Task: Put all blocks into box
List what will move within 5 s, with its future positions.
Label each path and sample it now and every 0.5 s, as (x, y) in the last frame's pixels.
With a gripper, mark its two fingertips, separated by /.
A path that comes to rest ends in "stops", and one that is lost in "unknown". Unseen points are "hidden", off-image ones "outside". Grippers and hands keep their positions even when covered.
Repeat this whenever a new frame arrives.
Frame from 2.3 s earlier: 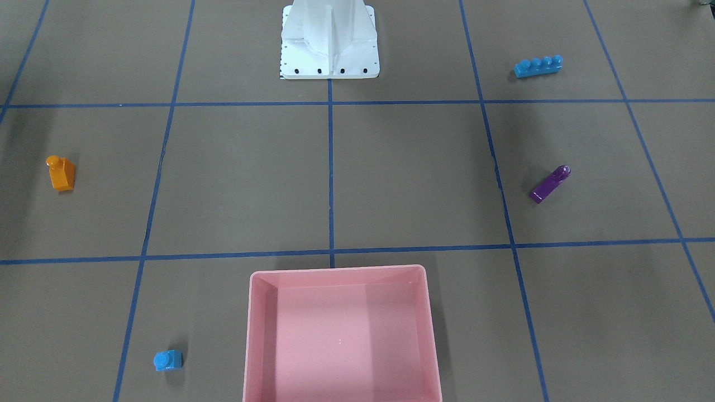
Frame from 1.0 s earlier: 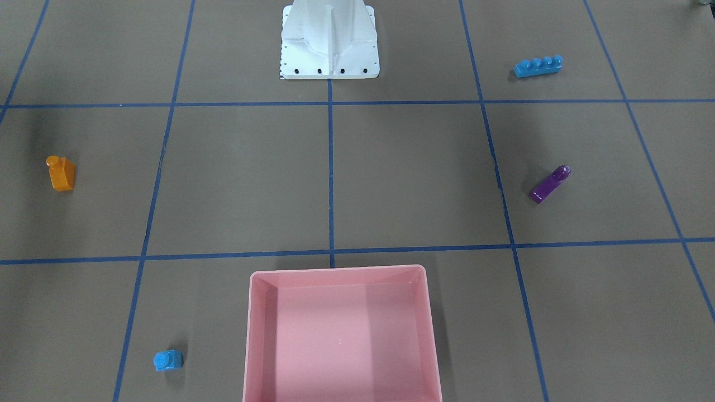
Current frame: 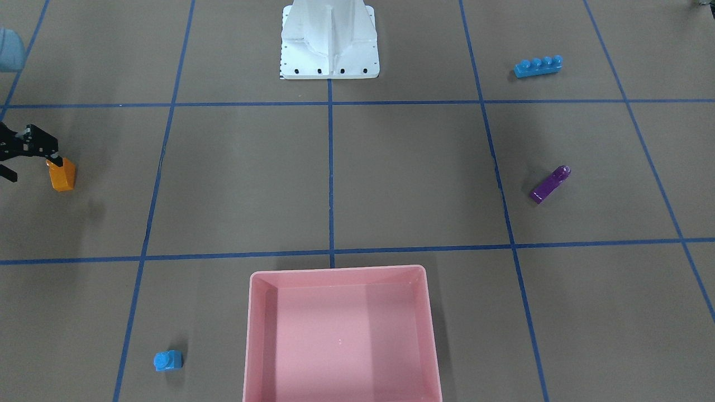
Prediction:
orange block: (61, 173) (61, 173) (60, 171) (59, 169) (61, 175) (67, 182) (121, 193) (174, 218) (226, 243) (246, 266) (266, 288)
robot's left gripper: outside outside outside outside (709, 175)/(663, 168) (647, 177)/(601, 167) (605, 181)/(565, 164) (587, 185)/(551, 167) (578, 189)/(544, 171) (567, 186)/(538, 170) (560, 183)/(543, 174)
robot's right gripper: (61, 166)/(20, 180) (76, 175)/(36, 187) (72, 180)/(51, 186) (72, 172)/(56, 175) (74, 177)/(56, 180) (82, 185)/(60, 187) (138, 202)/(116, 200) (201, 238)/(180, 234) (241, 255)/(222, 250) (262, 264)/(242, 259) (284, 289)/(264, 284)

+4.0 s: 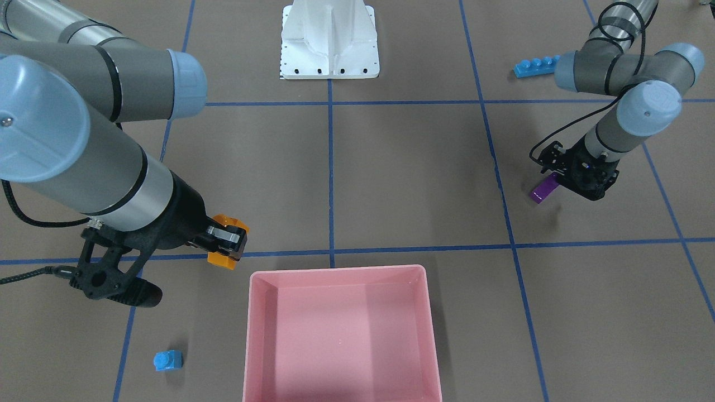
orange block: (226, 242) (245, 265) (265, 287) (284, 310) (304, 316) (324, 321) (334, 324) stops
purple curved block: (550, 184) (548, 182) (547, 181) (545, 179) (532, 189) (518, 200) (491, 226) (450, 265) (409, 305) (388, 323) (373, 335)
robot's left gripper: (579, 189)/(544, 171) (567, 186)/(538, 170) (561, 183)/(543, 173) (555, 173)/(542, 166) (567, 161)/(553, 154) (553, 173)/(537, 167) (477, 215)/(458, 210) (422, 277)/(403, 274) (413, 297)/(394, 294) (393, 294)/(373, 291) (391, 313)/(372, 312)
robot's right gripper: (240, 254)/(220, 250) (261, 264)/(241, 259) (284, 288)/(263, 283) (297, 318)/(277, 314) (319, 324)/(300, 323) (326, 326)/(284, 325) (244, 327)/(178, 335) (147, 363)/(80, 376) (163, 353)/(106, 366) (187, 357)/(136, 367) (182, 361)/(141, 368)

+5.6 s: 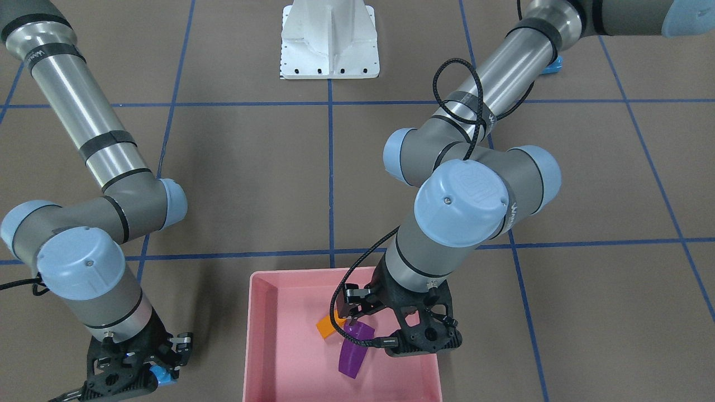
small blue block: (162, 372) (186, 362) (215, 353) (251, 343) (286, 333) (294, 345) (297, 360) stops
robot's left gripper: (395, 317)/(354, 320) (420, 309)/(366, 313) (528, 268)/(479, 263) (610, 200)/(558, 191) (624, 126)/(566, 119) (564, 89)/(518, 76) (557, 73)/(519, 57) (573, 62)/(541, 44) (576, 59)/(549, 39) (563, 64)/(540, 44) (546, 74)/(524, 54)
robot's right gripper: (177, 375)/(157, 380) (179, 382)/(156, 386) (256, 343)/(233, 343) (300, 337)/(280, 334) (299, 338)/(281, 333) (324, 339)/(280, 326) (329, 342)/(276, 327) (310, 350)/(254, 331) (290, 360)/(234, 337) (278, 355)/(223, 333) (262, 358)/(207, 336)

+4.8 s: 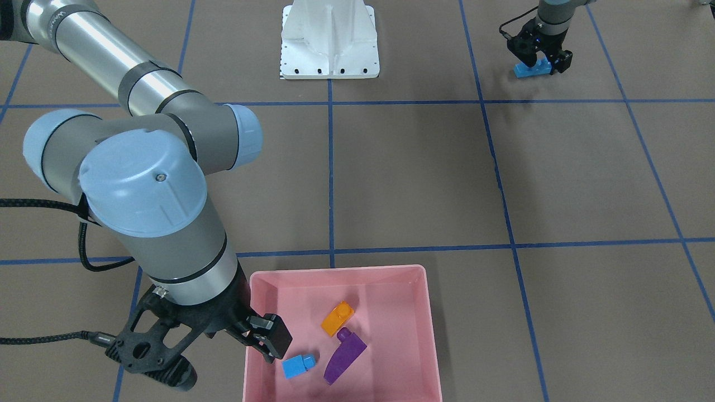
long blue block: (537, 67) (537, 67) (537, 67) (530, 66) (516, 65) (501, 63) (491, 70) (494, 100) (485, 142) (467, 192) (463, 197)
robot's left gripper: (552, 73)/(530, 52) (542, 74)/(522, 56) (541, 74)/(524, 58) (535, 70)/(527, 63) (531, 53)/(523, 46) (504, 49)/(493, 43) (498, 72)/(484, 67) (499, 98)/(483, 93) (490, 151)/(472, 147) (475, 200)/(457, 197) (472, 202)/(453, 198)
robot's right gripper: (272, 356)/(218, 334) (240, 344)/(180, 323) (214, 322)/(148, 303) (177, 317)/(106, 302) (126, 298)/(54, 287) (51, 237)/outside (1, 166)/outside outside outside outside outside

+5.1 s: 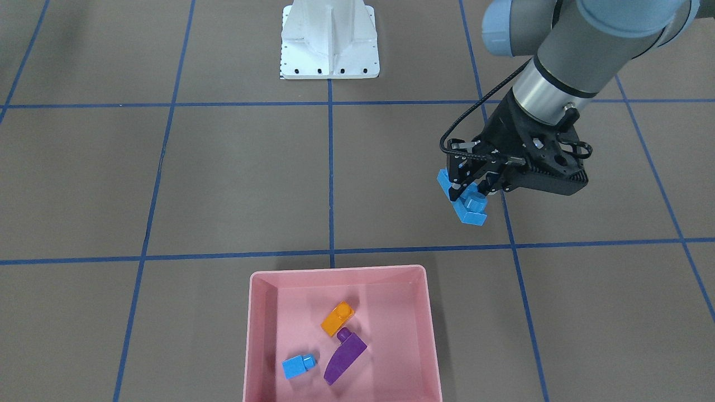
orange block: (337, 319) (337, 319) (337, 319) (337, 319) (337, 319) (337, 319) (337, 319) (337, 315) (337, 308) (336, 302) (335, 299)
long blue block: (463, 198) (451, 214) (440, 229) (420, 255) (377, 309) (356, 329) (349, 326) (350, 332) (353, 342) (361, 352) (387, 358)
robot's left gripper: (472, 202)/(453, 198) (471, 201)/(453, 197) (467, 209)/(448, 205) (424, 261)/(404, 259) (373, 321)/(352, 321) (367, 336)/(347, 336) (359, 329)/(340, 329) (358, 328)/(339, 328) (359, 329)/(340, 329) (368, 332)/(339, 333) (408, 332)/(353, 336)

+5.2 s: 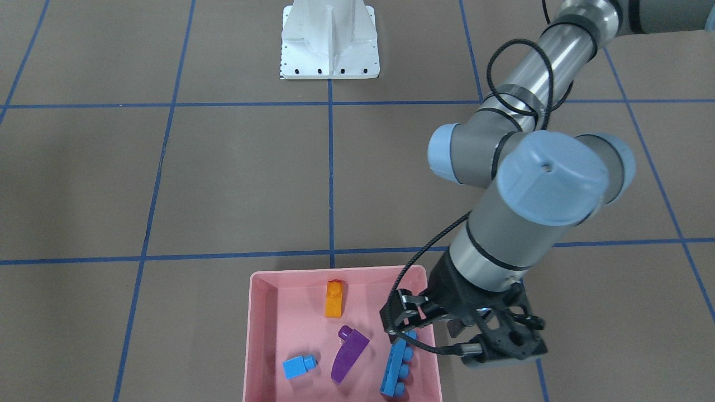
green block: hidden hidden (268, 336) hidden hidden hidden (326, 336) stops
robot's left gripper: (452, 333)/(397, 337) (607, 322)/(558, 324) (682, 286)/(637, 286) outside/(671, 251) (712, 251)/(669, 248) outside/(672, 246) outside/(704, 225) outside outside outside outside
robot's right gripper: outside (35, 266)/(5, 271) (235, 339)/(211, 344) (310, 339)/(290, 343) (328, 336)/(282, 342) (321, 321)/(261, 329) (221, 265)/(155, 277) (42, 218)/outside outside outside outside

